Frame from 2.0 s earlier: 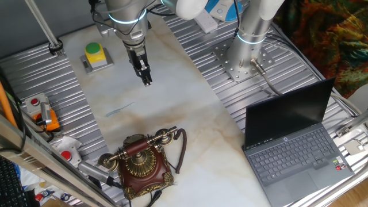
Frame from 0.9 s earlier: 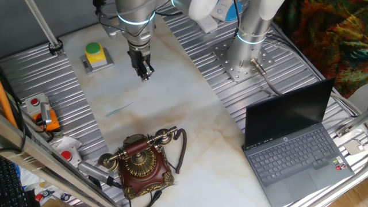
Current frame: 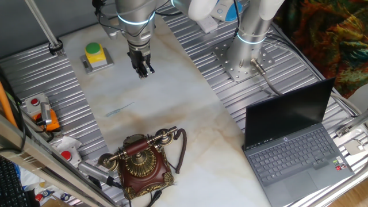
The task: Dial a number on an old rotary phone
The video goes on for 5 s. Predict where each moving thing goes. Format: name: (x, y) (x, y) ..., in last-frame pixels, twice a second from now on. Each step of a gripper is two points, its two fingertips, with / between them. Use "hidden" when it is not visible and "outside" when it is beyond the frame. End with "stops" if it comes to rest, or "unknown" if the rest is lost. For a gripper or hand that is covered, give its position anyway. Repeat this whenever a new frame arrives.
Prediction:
gripper: (142, 77)/(142, 77) (142, 78)/(142, 78) (141, 78)/(141, 78) (139, 80)/(139, 80) (135, 83)/(135, 83) (131, 87)/(131, 87) (125, 91)/(125, 91) (121, 96)/(121, 96) (118, 100)/(118, 100) (117, 102)/(117, 102) (118, 105)/(118, 105)

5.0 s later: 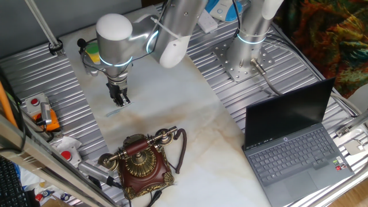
gripper: (118, 105)/(118, 105) (118, 105)/(118, 105) (120, 106)/(120, 106) (124, 106)/(124, 106) stops

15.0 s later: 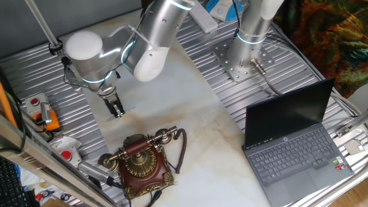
thin translucent blue stick: (121, 114) (121, 114) (121, 113) (122, 111) (125, 109) (129, 106) (129, 105) (131, 98) (135, 90) (132, 93) (132, 94)
gripper: (119, 116)/(118, 114) (119, 117)/(117, 115) (119, 116)/(118, 114) (120, 114)/(119, 113) (123, 112)/(122, 111) (125, 112)/(124, 111) (127, 110)/(126, 109) (128, 104)/(127, 103) (132, 93)/(131, 92) (130, 97)/(129, 96) (130, 97)/(129, 96)

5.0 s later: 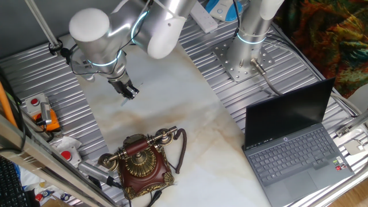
thin translucent blue stick: (132, 94) (132, 95) (132, 95) (132, 95) (132, 95) (132, 95) (132, 95) (133, 93) (137, 92) (137, 90) (137, 88)
gripper: (130, 97)/(128, 96) (130, 97)/(129, 96) (130, 97)/(129, 96) (130, 97)/(129, 96) (129, 98)/(128, 97) (130, 97)/(129, 96) (129, 97)/(128, 96) (129, 96)/(128, 95) (134, 95)/(133, 93) (136, 94)/(134, 93) (136, 91)/(134, 90)

